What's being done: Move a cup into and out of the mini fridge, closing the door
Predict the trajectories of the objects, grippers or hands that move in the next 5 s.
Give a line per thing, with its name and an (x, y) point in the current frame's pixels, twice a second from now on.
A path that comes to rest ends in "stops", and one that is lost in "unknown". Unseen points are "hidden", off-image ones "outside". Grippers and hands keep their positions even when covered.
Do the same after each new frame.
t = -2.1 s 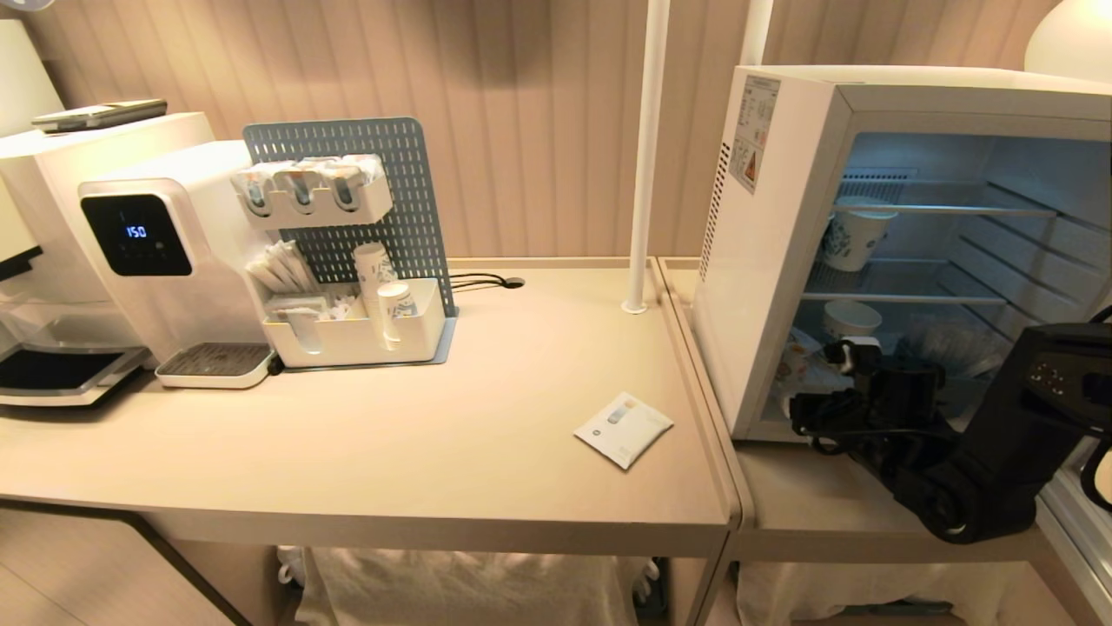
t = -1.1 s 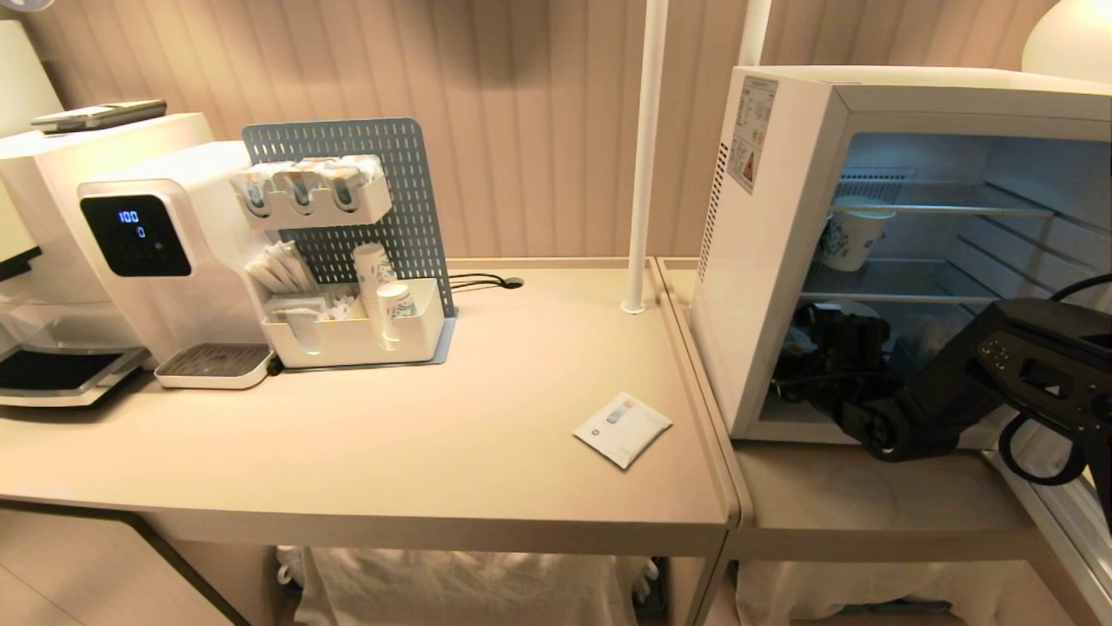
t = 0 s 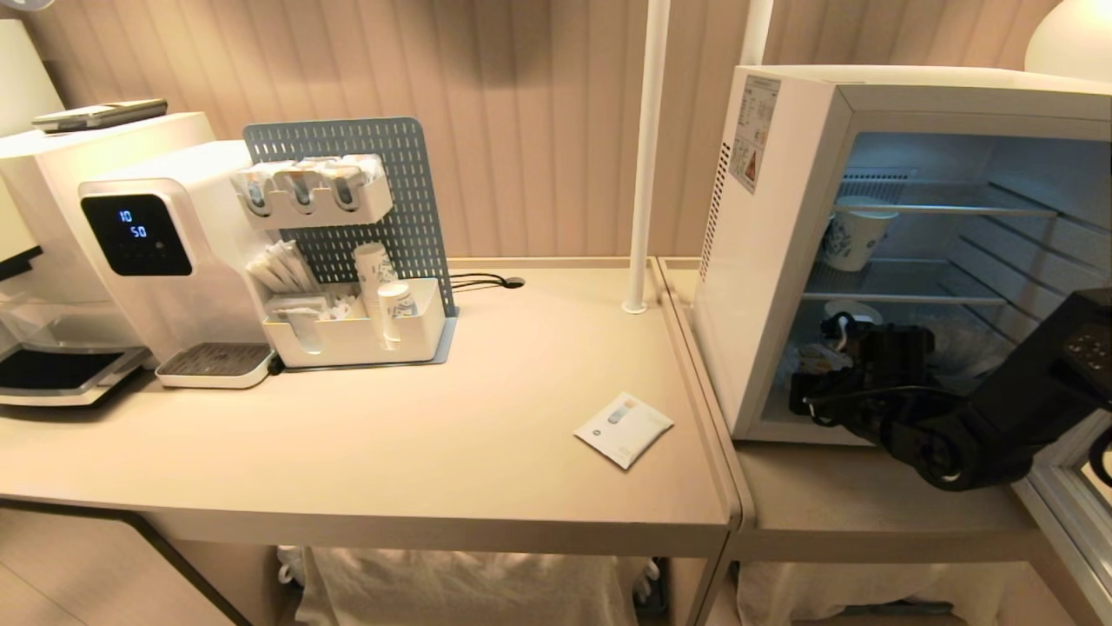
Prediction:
white yogurt cup with orange print: (822, 376) (869, 397) (926, 405) (1055, 303) (1090, 220) (1097, 112) hidden hidden (909, 40) (916, 44) (923, 45)
robot's right gripper: (813, 378) (866, 405) (918, 417) (1073, 301) outside (1105, 137) outside (909, 39) (894, 65) (896, 89) (942, 135)

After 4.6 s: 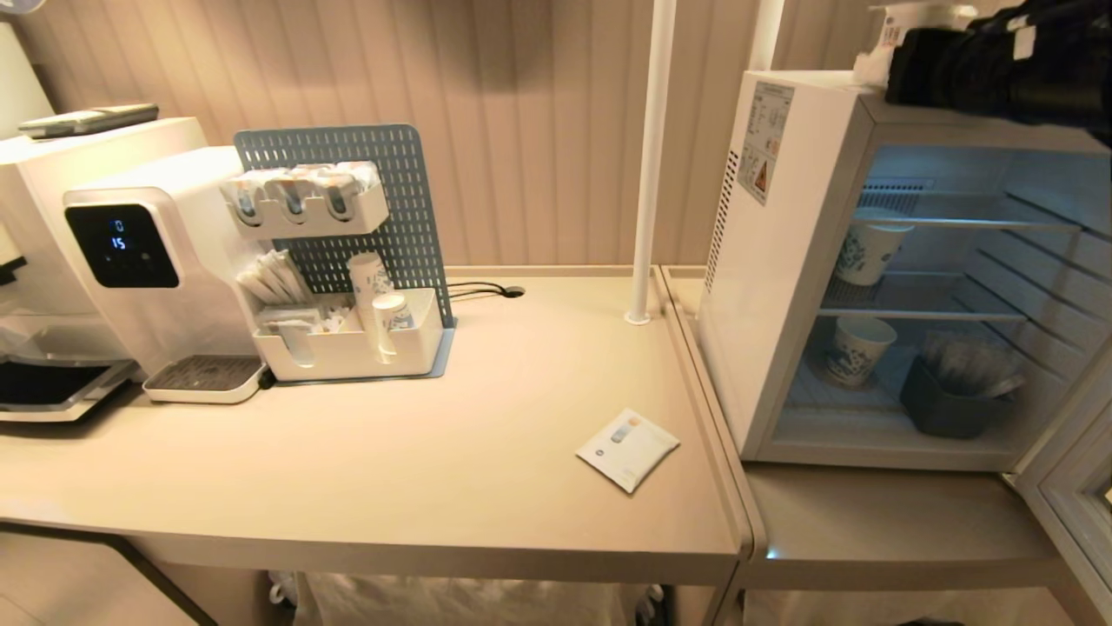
robot's right gripper: (899, 103) (961, 140) (1023, 163) (1066, 179) outside outside stops

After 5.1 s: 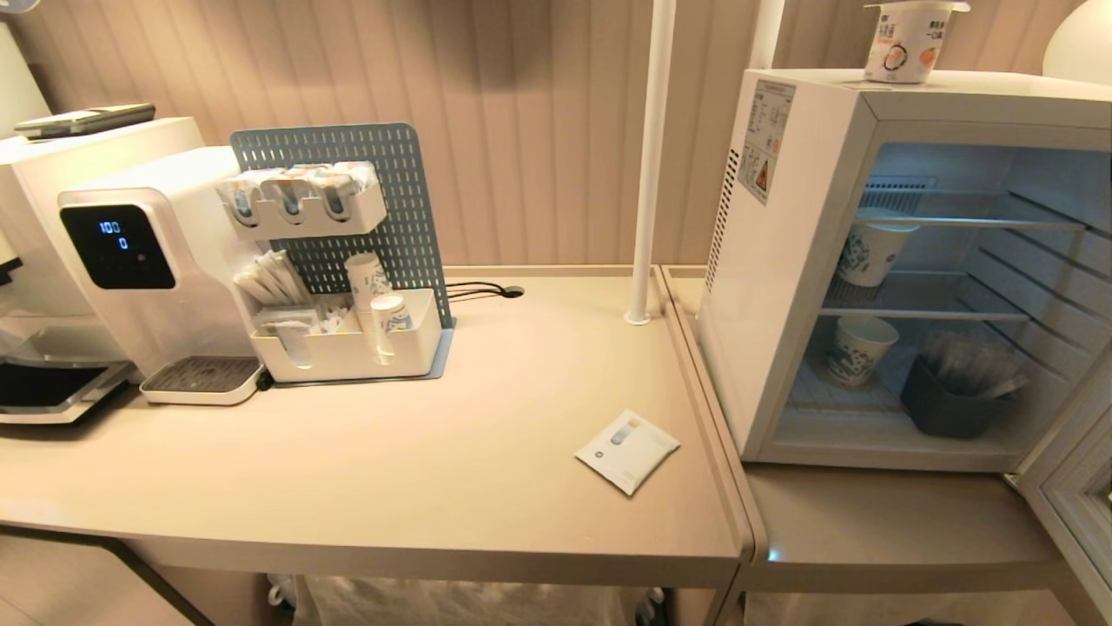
white yogurt cup with orange print: (909, 40) (909, 40) (909, 40) (871, 41) (816, 42) (777, 42) (722, 42) (650, 42) (601, 43) (566, 43) (559, 43)
glass-paneled mini fridge door: (1095, 497) (1095, 497) (1095, 497) (1087, 450) (1071, 379) (1044, 344) (1003, 335) (955, 331) (909, 333) (878, 337) (874, 337)
robot's right gripper: outside outside outside outside outside outside outside outside outside outside (1050, 453)

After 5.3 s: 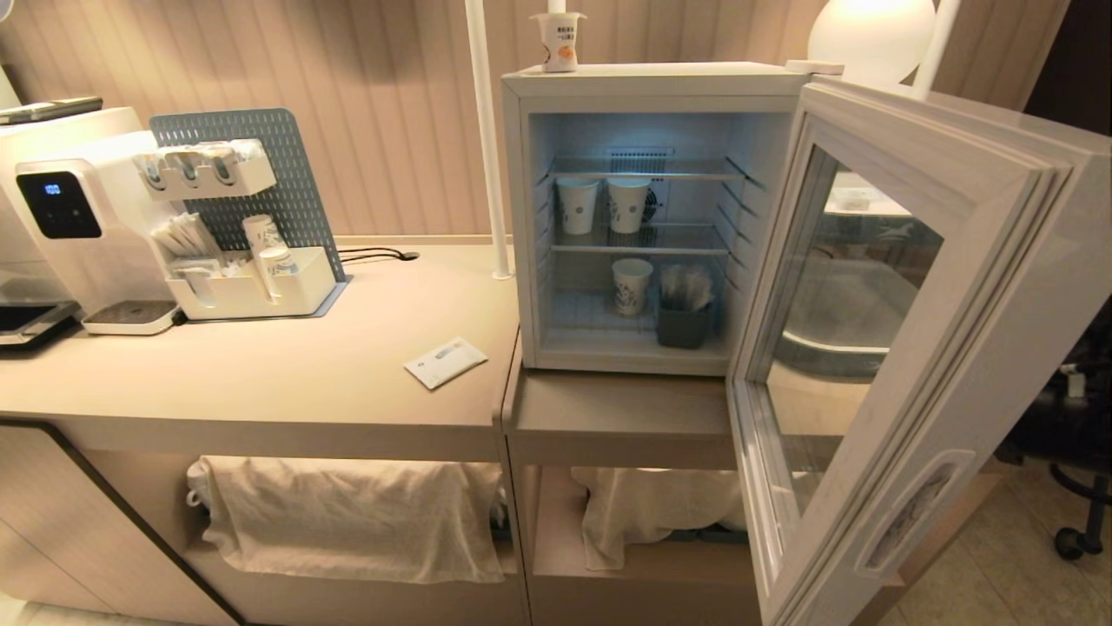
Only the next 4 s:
glass-paneled mini fridge door: (876, 337) (738, 322) (657, 249) stops
robot's right gripper: (909, 394) (779, 360) (694, 306) (777, 319) outside outside stops

